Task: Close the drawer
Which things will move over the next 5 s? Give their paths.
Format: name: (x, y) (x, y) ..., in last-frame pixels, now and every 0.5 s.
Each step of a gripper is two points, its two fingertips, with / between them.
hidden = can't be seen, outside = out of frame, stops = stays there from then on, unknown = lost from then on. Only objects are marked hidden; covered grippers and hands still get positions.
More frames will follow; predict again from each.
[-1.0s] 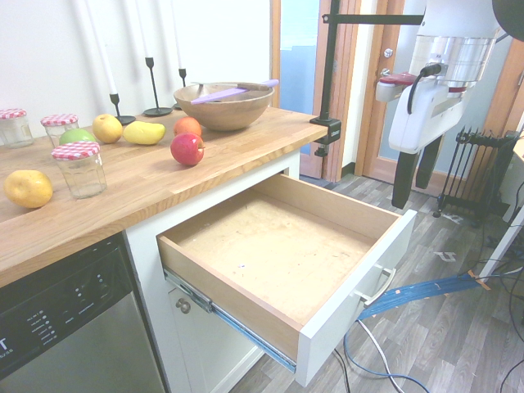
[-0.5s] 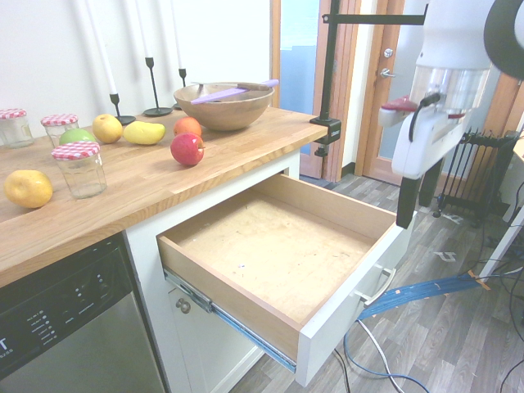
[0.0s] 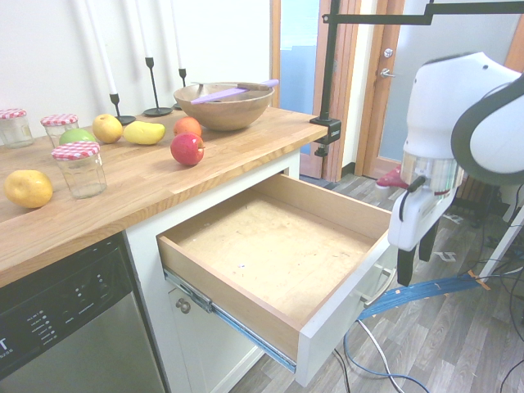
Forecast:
white wooden drawer: (285, 259) (285, 259) (285, 259) (285, 259) (281, 257) (272, 252) (252, 240) (232, 228) (219, 220) stops
robot gripper with black fingers: (404, 285)/(424, 260) (391, 318)/(409, 291) (382, 327)/(398, 304) (382, 318)/(394, 305) (382, 307)/(389, 301) (370, 298)/(374, 295) (343, 283)/(347, 280) (316, 263)/(320, 261) (298, 243)/(302, 240) (293, 238)/(297, 235) (297, 248)/(301, 245)

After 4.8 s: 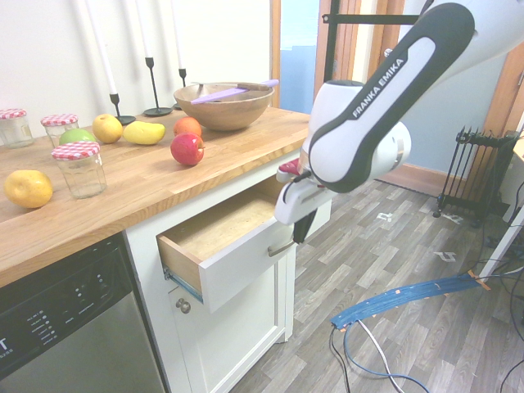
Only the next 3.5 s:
white wooden drawer: (217, 219) (217, 219) (214, 217) (206, 212) (194, 205) (188, 201) stops
robot gripper with black fingers: (297, 243)/(301, 241) (297, 255)/(301, 252) (292, 259)/(296, 256) (282, 251)/(286, 248) (264, 237)/(268, 235) (255, 233)/(259, 231) (268, 237)/(273, 235) (282, 241)/(286, 240)

